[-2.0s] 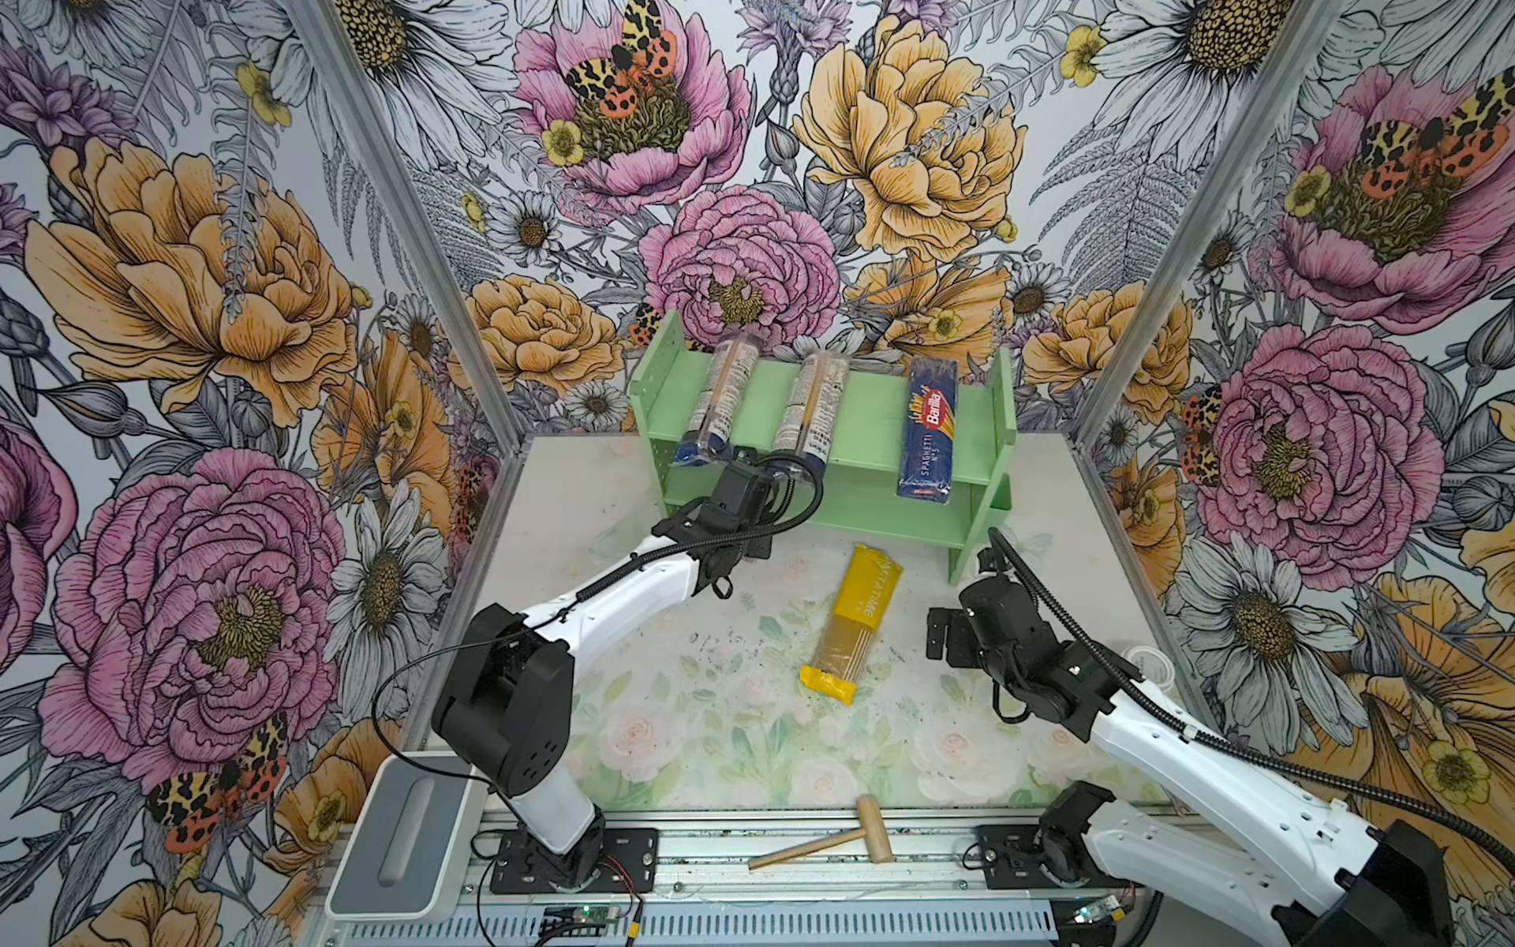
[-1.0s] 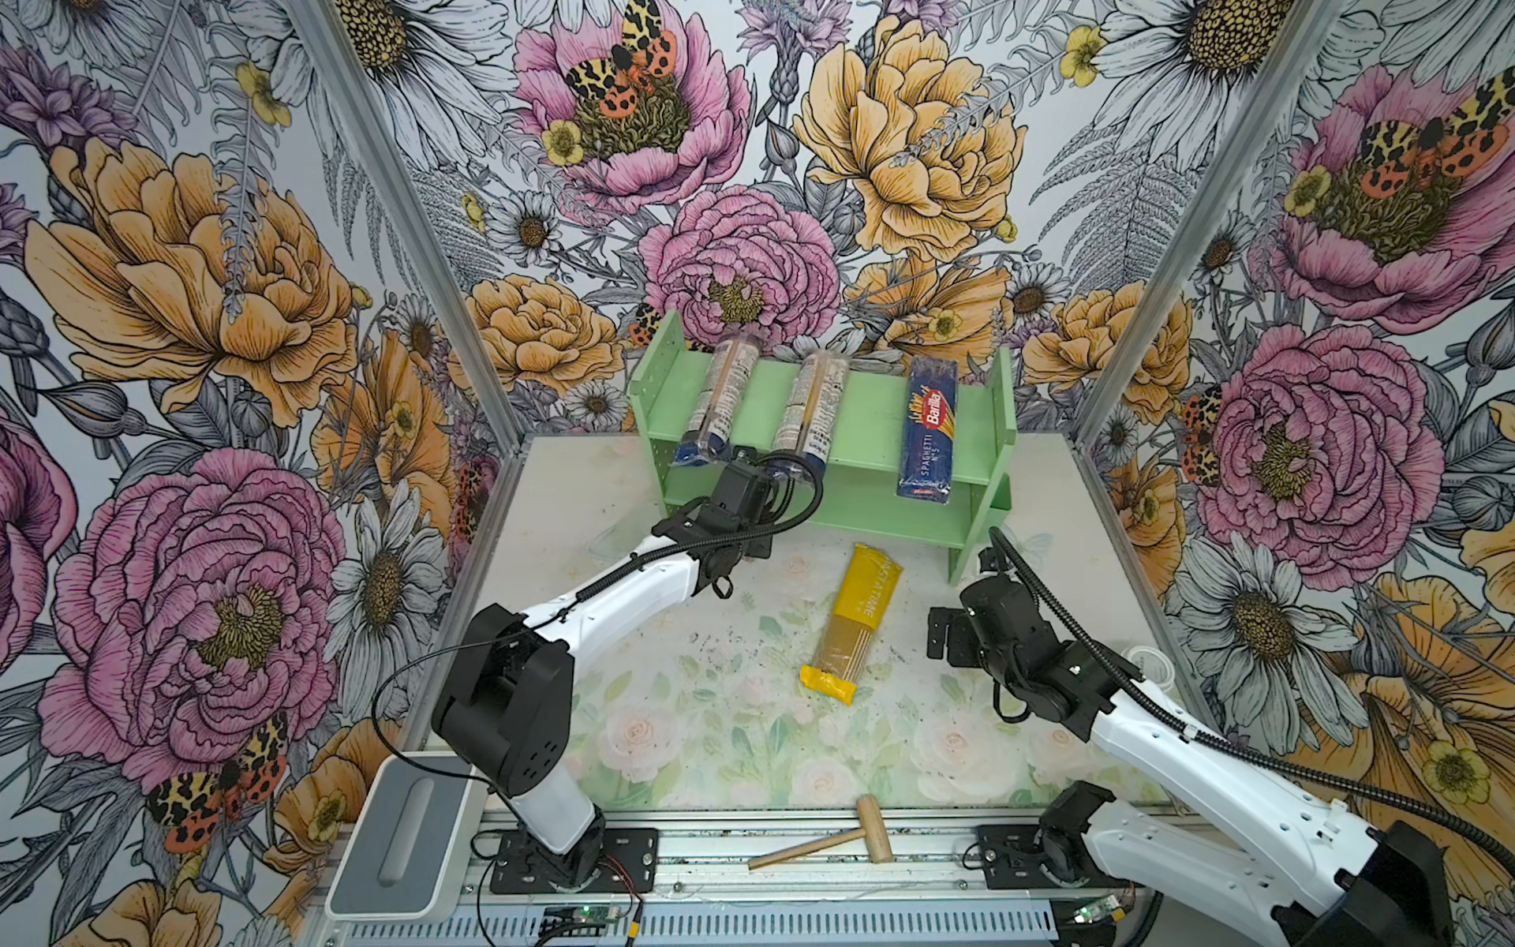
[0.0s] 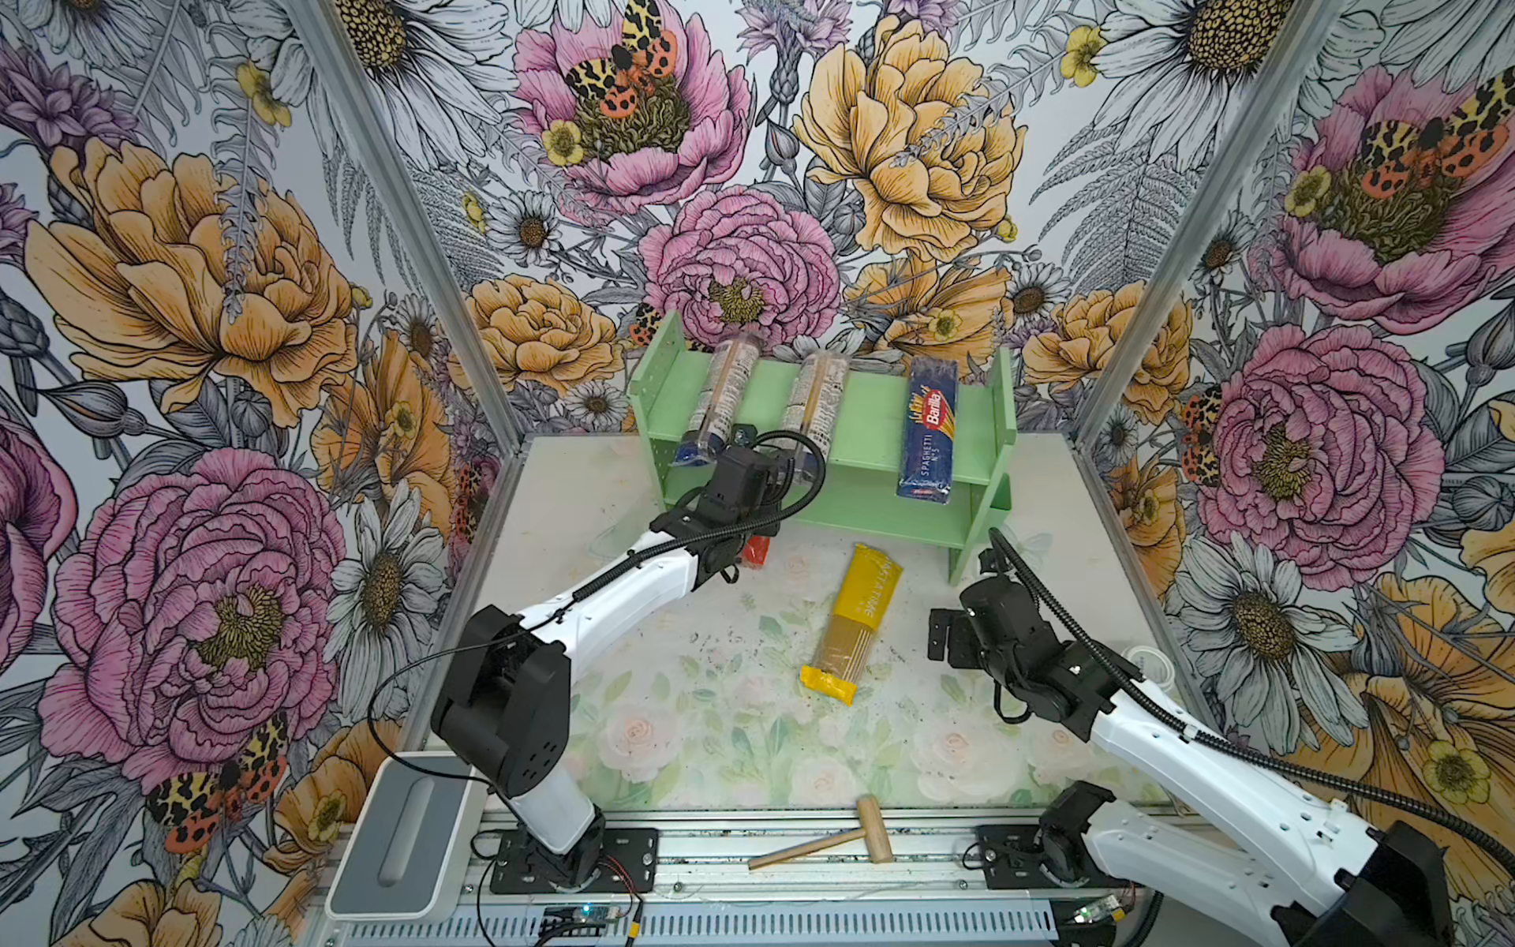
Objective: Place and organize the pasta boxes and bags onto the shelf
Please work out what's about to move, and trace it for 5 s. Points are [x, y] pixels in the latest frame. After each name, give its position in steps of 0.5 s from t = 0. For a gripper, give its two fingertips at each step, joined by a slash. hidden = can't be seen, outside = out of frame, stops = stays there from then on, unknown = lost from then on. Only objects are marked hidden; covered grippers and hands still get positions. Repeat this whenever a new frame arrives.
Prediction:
robot's left gripper: [736, 491]/[773, 494] [726, 498]/[772, 502] [713, 509]/[766, 514] [706, 537]/[770, 544] [710, 568]/[774, 579] [733, 605]/[796, 624] [770, 627]/[831, 652] [793, 651]/[851, 680] [812, 649]/[870, 674] stops

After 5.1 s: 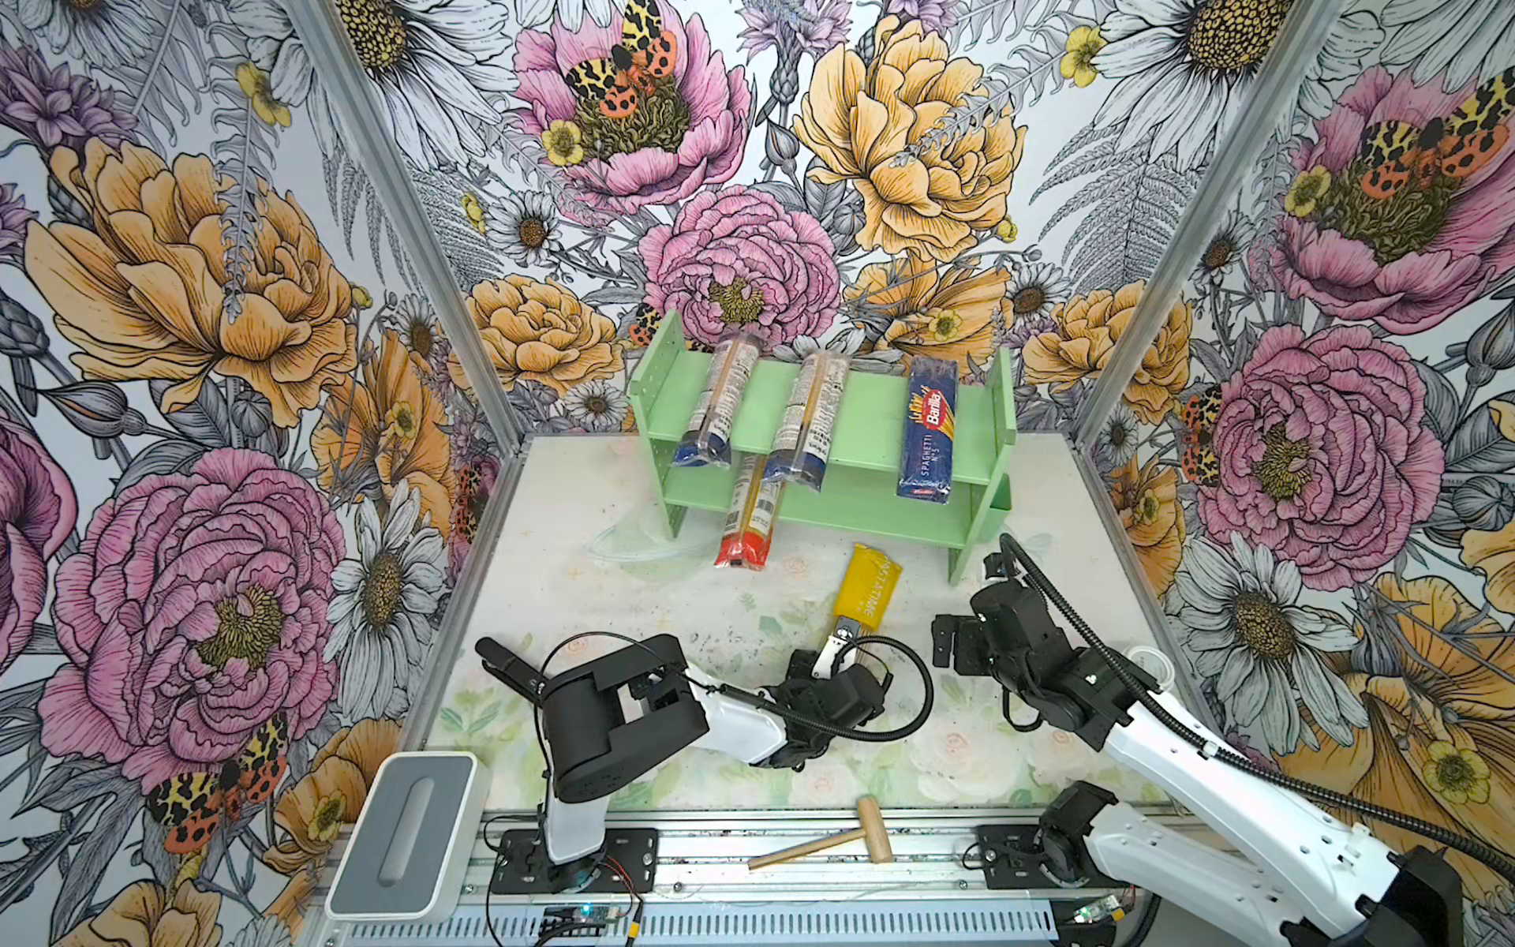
yellow spaghetti bag: [852, 620] [852, 620] [852, 620] [849, 624] [838, 637] [838, 625] [833, 642] [821, 613] [812, 586] [806, 560] [814, 545]
robot's left gripper: [817, 656]/[867, 676] [820, 656]/[857, 671] [826, 657]/[853, 667] [825, 662]/[850, 673] [811, 670]/[835, 682] [807, 661]/[832, 675] [801, 678]/[826, 693] [789, 665]/[816, 677] [787, 653]/[815, 662] [782, 615]/[810, 622] [797, 599]/[825, 605]

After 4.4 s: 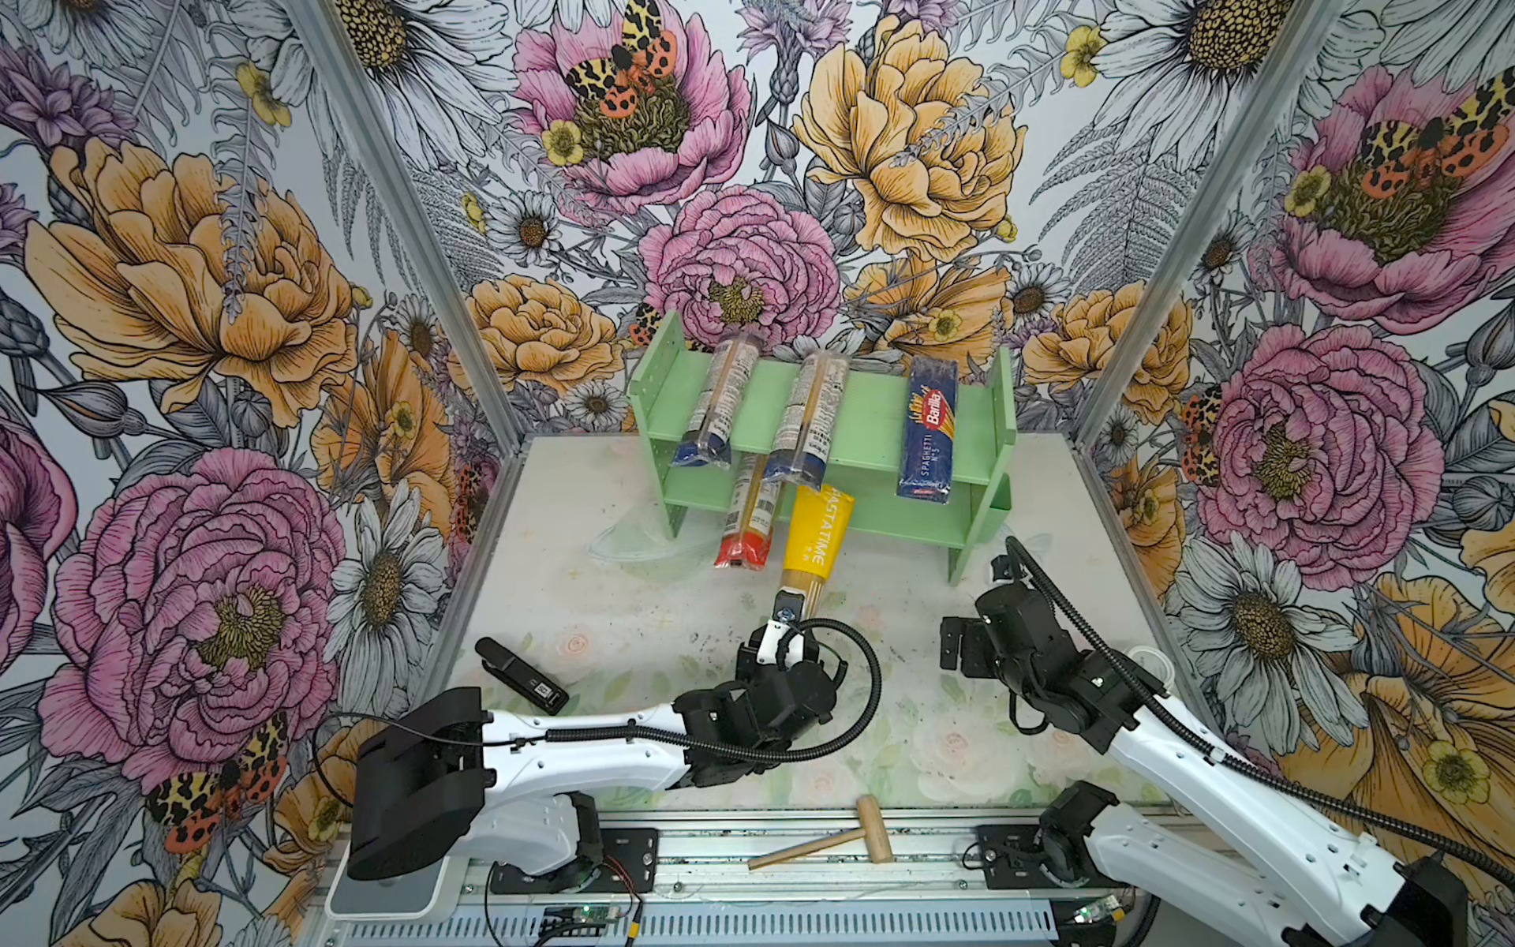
yellow spaghetti bag: [805, 563] [812, 548] [820, 533] [827, 518] [834, 509] [839, 503] stops
robot's left gripper: [781, 620]/[810, 627] [796, 605]/[824, 613] [804, 575]/[832, 581] [806, 560]/[833, 566] [812, 547]/[839, 552] [823, 542]/[849, 548] [823, 533]/[850, 537] [822, 527]/[848, 532] [825, 532]/[851, 537] stops

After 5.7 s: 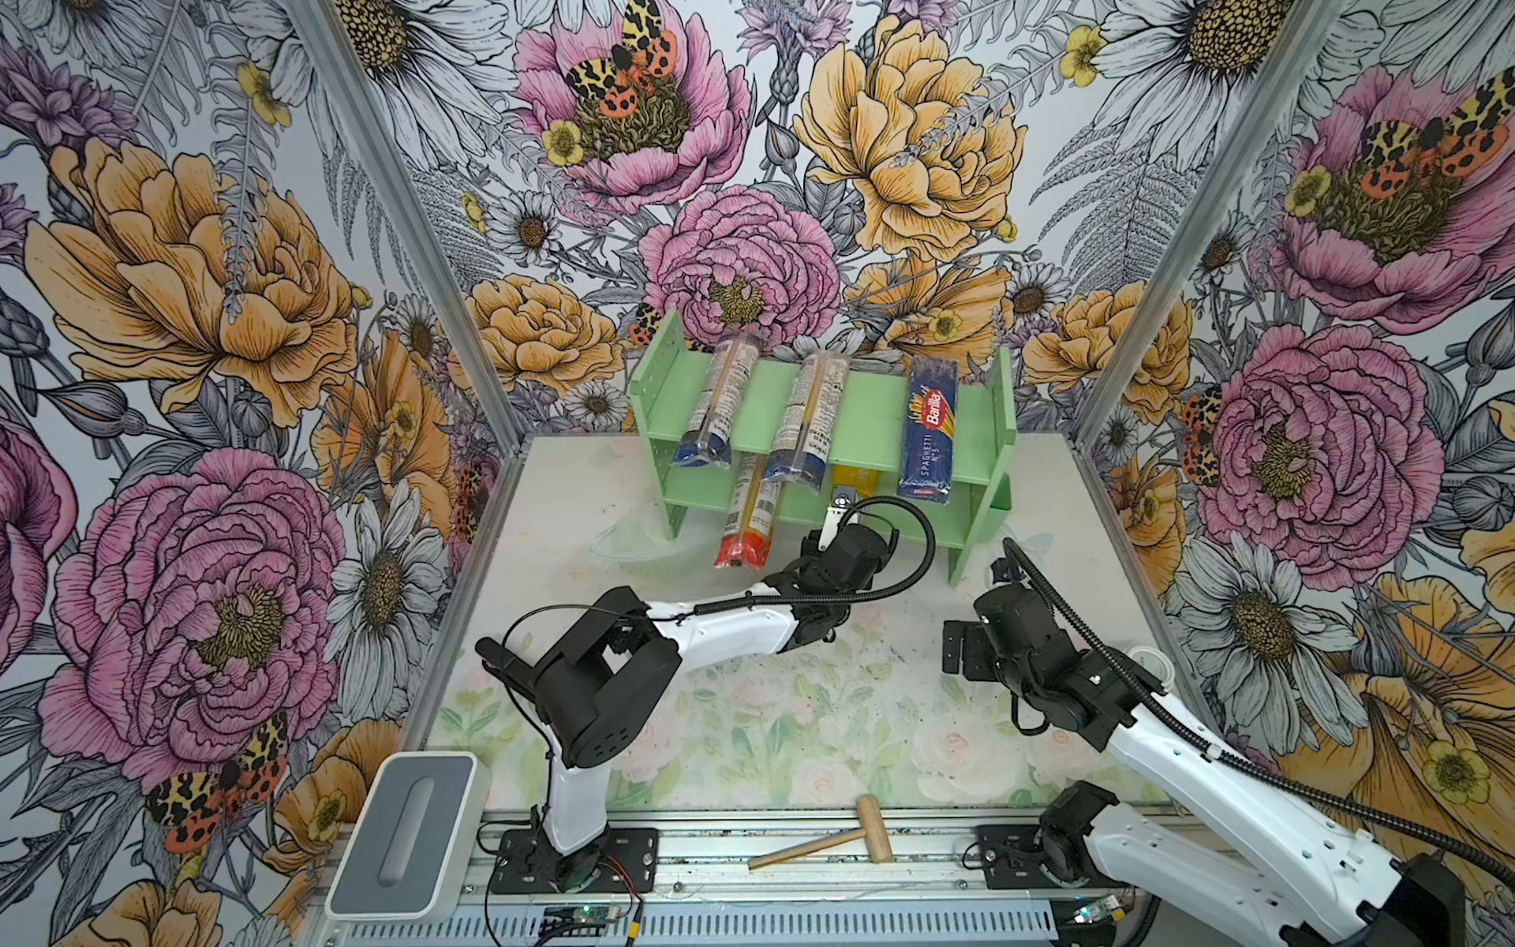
robot's left gripper: [831, 530]/[859, 534] [826, 529]/[861, 533] [814, 526]/[861, 530] [809, 526]/[863, 531] [804, 523]/[864, 527] [797, 520]/[863, 526] [790, 519]/[857, 526] [789, 524]/[856, 533] [783, 535]/[849, 546] [775, 553]/[839, 566] [746, 555]/[811, 564]

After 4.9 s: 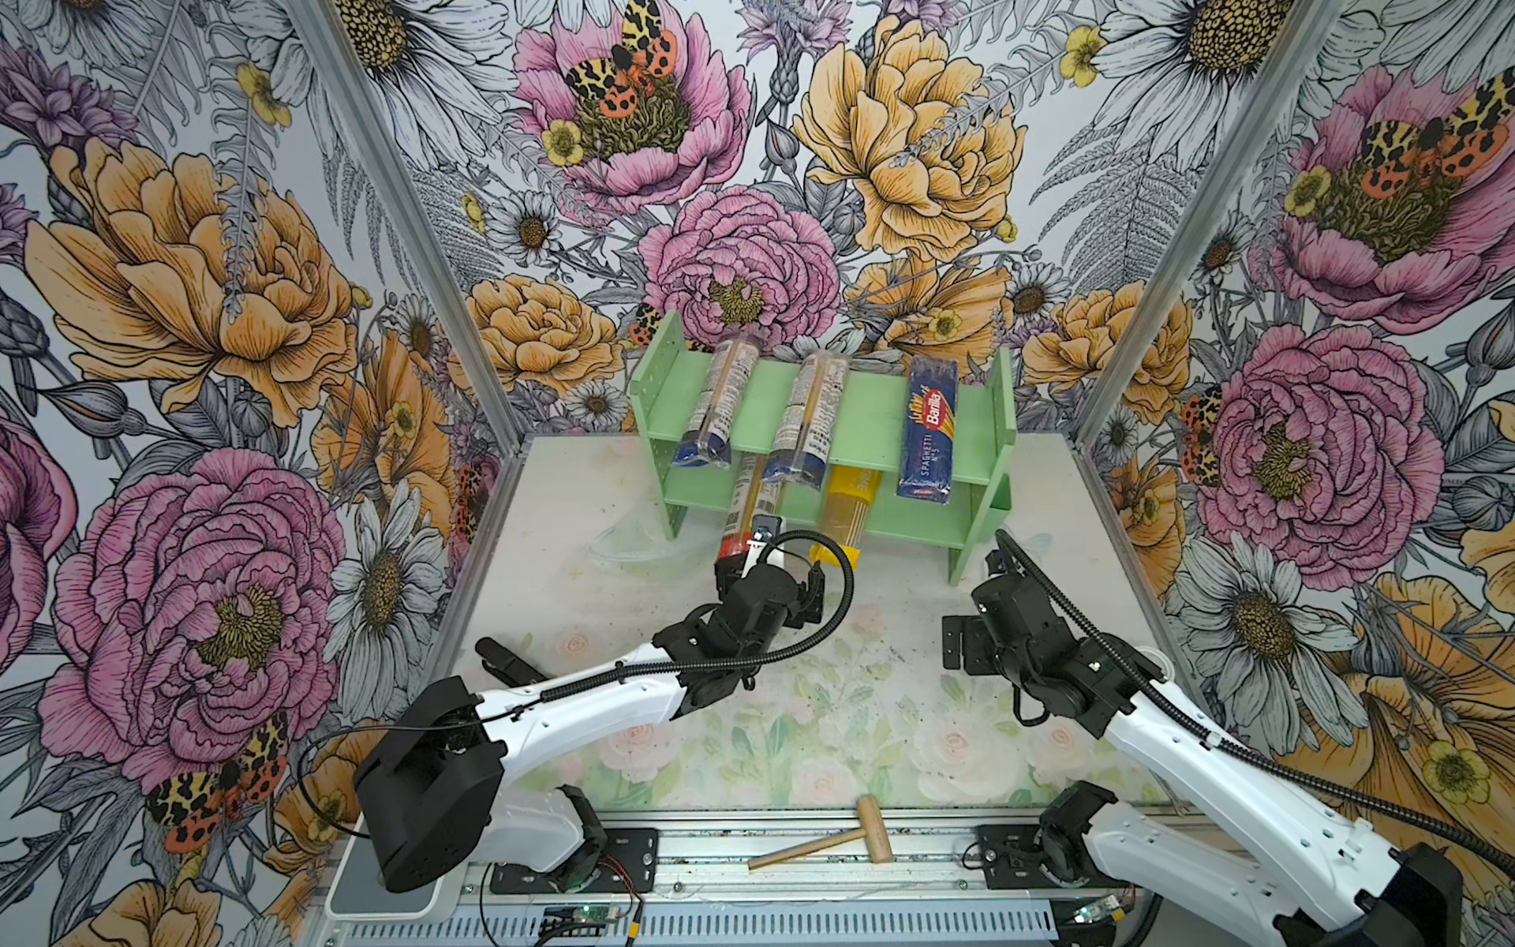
robot's left gripper: [753, 555]/[818, 565] [727, 549]/[792, 555] [704, 549]/[769, 554] [681, 545]/[746, 549] [659, 536]/[725, 538] [645, 524]/[709, 525] [634, 533]/[698, 534] [619, 533]/[683, 532] [595, 531]/[658, 527] [588, 531]/[649, 527] [575, 527]/[635, 522]
robot's right gripper: [946, 630]/[1015, 628] [944, 621]/[1012, 619] [946, 612]/[1012, 612] [956, 604]/[1021, 605] [958, 592]/[1025, 590] [972, 576]/[1039, 574] [970, 569]/[1034, 568] [960, 571]/[1020, 567] [964, 568]/[1024, 564] [966, 561]/[1026, 558] [972, 551]/[1031, 550]

